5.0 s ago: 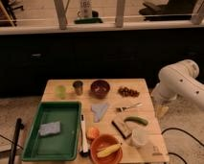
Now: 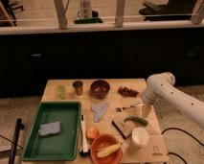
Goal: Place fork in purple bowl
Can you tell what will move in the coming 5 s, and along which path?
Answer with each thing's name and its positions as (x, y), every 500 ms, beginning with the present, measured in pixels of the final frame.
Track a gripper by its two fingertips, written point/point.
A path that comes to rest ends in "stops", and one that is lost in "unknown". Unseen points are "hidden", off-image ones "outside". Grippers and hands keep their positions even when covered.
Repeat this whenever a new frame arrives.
silver fork: (128, 107) (128, 107) (128, 107) (128, 107) (128, 107) (129, 107) (129, 108) (130, 107) (130, 104) (130, 101) (130, 99)
robot's right gripper: (143, 118)/(138, 100) (143, 119)/(138, 101) (142, 118)/(134, 100) (139, 116)/(128, 100) (137, 116)/(125, 100) (134, 115)/(125, 105) (130, 111)/(129, 109) (128, 110)/(127, 109) (127, 109)/(126, 108) (129, 105)/(128, 104) (129, 101)/(129, 100)

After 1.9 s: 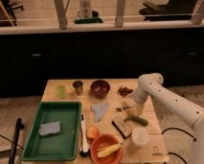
silver fork: (128, 107) (128, 107) (129, 108) (130, 108) (130, 105) (130, 102) (130, 99) (128, 97) (125, 95) (123, 93) (120, 91)
robot's right gripper: (138, 116)/(126, 100) (135, 115)/(125, 103) (131, 112)/(128, 108) (129, 110)/(129, 109) (127, 109)/(126, 108) (128, 106)/(128, 105) (130, 101)/(130, 100) (127, 97)/(126, 96) (125, 94)/(124, 93) (122, 90)/(122, 89) (120, 88)/(119, 87)

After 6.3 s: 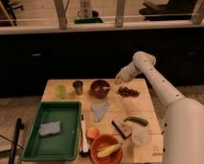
silver fork: (114, 86) (113, 86) (112, 86) (107, 86) (105, 87) (102, 87) (102, 86) (103, 86) (105, 85) stops
robot's right gripper: (116, 86)/(115, 85) (115, 86)/(114, 85) (113, 86)/(113, 85) (109, 86)/(108, 85) (106, 87)/(105, 86) (103, 87)/(103, 86) (104, 88)/(101, 85) (108, 92)/(99, 80) (110, 93)/(98, 79) stops

